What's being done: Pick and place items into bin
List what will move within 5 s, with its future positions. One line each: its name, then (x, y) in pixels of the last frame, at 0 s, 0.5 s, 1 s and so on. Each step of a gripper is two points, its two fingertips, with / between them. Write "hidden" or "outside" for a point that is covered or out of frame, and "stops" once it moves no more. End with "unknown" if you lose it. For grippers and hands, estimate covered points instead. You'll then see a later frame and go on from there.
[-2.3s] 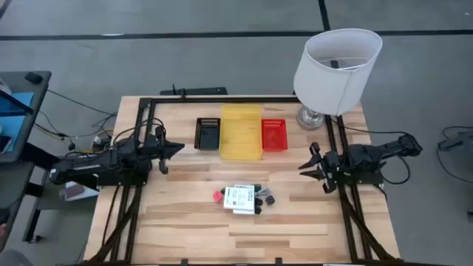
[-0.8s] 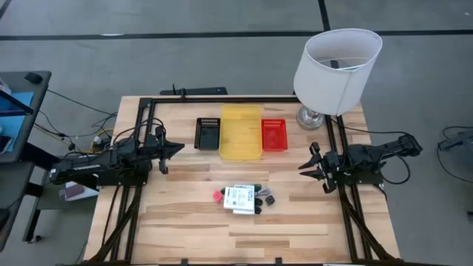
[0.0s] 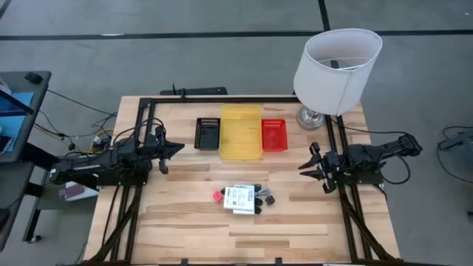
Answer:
robot's right gripper: (299, 173)/(298, 169) (299, 173)/(298, 169) (300, 172)/(298, 168) (298, 179)/(295, 172) (294, 186)/(291, 175) (290, 186)/(288, 175) (288, 194)/(286, 184) (284, 199)/(282, 188) (278, 203)/(276, 192) (276, 204)/(273, 193) (275, 204)/(273, 193)

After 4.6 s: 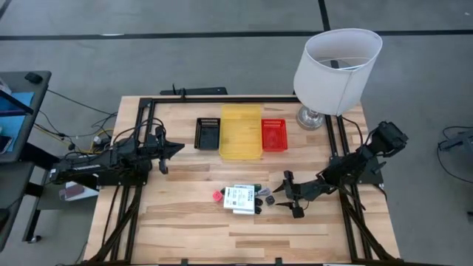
robot's right gripper: (275, 204)/(273, 193) (275, 204)/(273, 193) (275, 204)/(273, 193) (275, 204)/(272, 193) (273, 205)/(271, 193) (273, 205)/(271, 193) (273, 205)/(270, 193) (269, 209)/(266, 198) (269, 209)/(267, 199) (268, 208)/(265, 200) (268, 199)/(267, 192)

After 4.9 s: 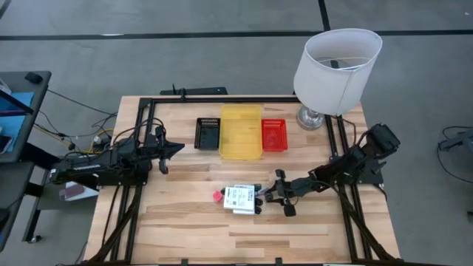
black charger cube: (269, 197) (272, 191) (274, 158) (276, 133) stops
robot's right gripper: (267, 201)/(266, 194) (269, 193)/(268, 186) (268, 155)/(269, 148) (272, 133)/(275, 126) (272, 133)/(276, 125) (272, 133)/(275, 125) (271, 137)/(274, 130) (276, 165)/(278, 158) (282, 177)/(283, 169) stops

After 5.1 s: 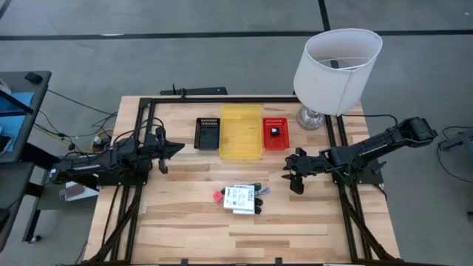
robot's left gripper: (185, 146)/(185, 146) (187, 173)/(187, 173) (188, 174)/(188, 175) (189, 170)/(187, 179) (189, 182)/(186, 191) (191, 187)/(189, 197) (198, 190)/(195, 201) (207, 191)/(202, 200) (210, 189)/(205, 198) (212, 186)/(205, 197) (215, 187)/(209, 198)

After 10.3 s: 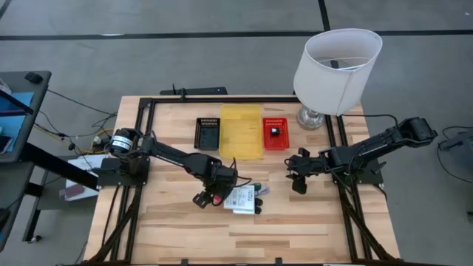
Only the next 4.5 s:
small pink container: (217, 196) (218, 197) (218, 197) (217, 195) (215, 193) (214, 191) hidden hidden hidden (243, 145)
robot's left gripper: (222, 192)/(214, 201) (222, 192)/(214, 201) (222, 196)/(215, 202) (221, 195)/(216, 200) (219, 192)/(214, 198) (213, 187)/(209, 193) (211, 168)/(207, 174) (223, 150)/(220, 157) (239, 141)/(237, 148) (245, 143)/(243, 150)
robot's right gripper: (286, 176)/(287, 170) (286, 176)/(287, 170) (286, 176)/(287, 170) (286, 176)/(287, 170) (286, 176)/(287, 170) (286, 176)/(287, 170) (286, 176)/(287, 170) (286, 176)/(287, 170) (275, 169)/(277, 164) (267, 162)/(268, 156)

